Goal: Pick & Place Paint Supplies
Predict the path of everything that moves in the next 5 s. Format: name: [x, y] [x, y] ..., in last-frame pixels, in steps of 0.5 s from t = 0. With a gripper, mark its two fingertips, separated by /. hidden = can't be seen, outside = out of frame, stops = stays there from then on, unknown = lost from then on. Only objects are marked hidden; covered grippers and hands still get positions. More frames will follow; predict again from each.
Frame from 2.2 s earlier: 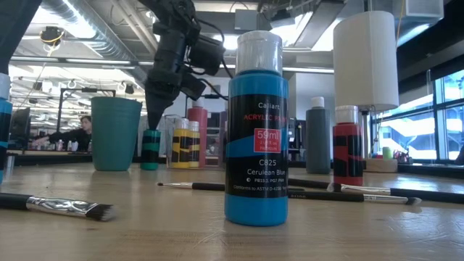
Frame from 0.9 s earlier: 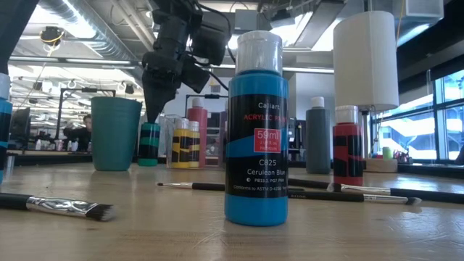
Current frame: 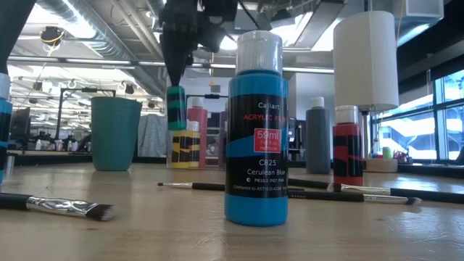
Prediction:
green paint bottle: [176, 103] [190, 90] [201, 101] [211, 91] [210, 102] [209, 113] [208, 122] [208, 135] [207, 141] stops
robot's left gripper: [175, 89]/[174, 86] [187, 77]/[187, 75] [198, 88]/[198, 86] [207, 78]/[207, 76] [208, 96]/[208, 94] [207, 99]/[207, 97] [207, 108]/[207, 107] [207, 121]/[207, 120] [206, 127]/[206, 127] stops

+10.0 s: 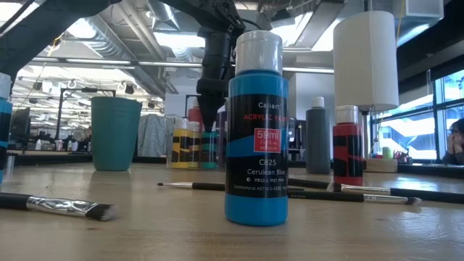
robot's left gripper: [209, 133]/[208, 133] [207, 130]/[205, 130] [206, 128]/[204, 129] [203, 127]/[200, 128] [215, 106]/[214, 105] [224, 71]/[223, 69] [214, 28]/[217, 20] [160, 16]/[159, 11] outside outside outside

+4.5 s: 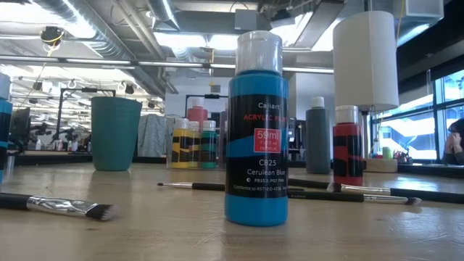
robot's left gripper: outside outside outside [119, 24]/outside [85, 24]/outside [109, 28]/outside [124, 28]/outside [99, 20]/outside [97, 20]/outside [95, 11]/outside [122, 30]/outside

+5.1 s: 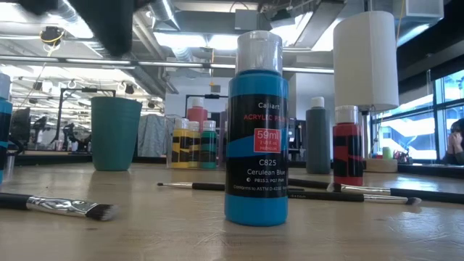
robot's left gripper: [120, 53]/[50, 18] [94, 95]/outside [127, 134]/[66, 132] [135, 134]/[78, 133] [156, 134]/[115, 134] [159, 132]/[108, 132] [152, 125]/[91, 126] [131, 200]/[50, 226] [123, 217]/[48, 243] [108, 231]/[62, 251] [92, 235]/[53, 252]

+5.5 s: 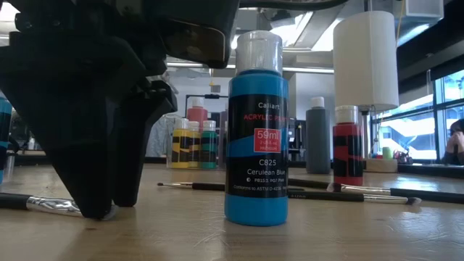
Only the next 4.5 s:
wide black paintbrush with silver ferrule: [52, 205] [52, 205] [52, 205] [48, 206] [44, 207] [40, 209] [37, 209] [35, 210] [31, 198] [35, 156]
robot's left gripper: [86, 237]/[45, 255] [82, 238]/outside [72, 241]/outside [66, 244]/outside [56, 248]/[39, 256] [45, 251]/[43, 252] [42, 253]/[41, 253] [42, 253]/[42, 253] [47, 210]/[47, 210] [84, 148]/[84, 148]

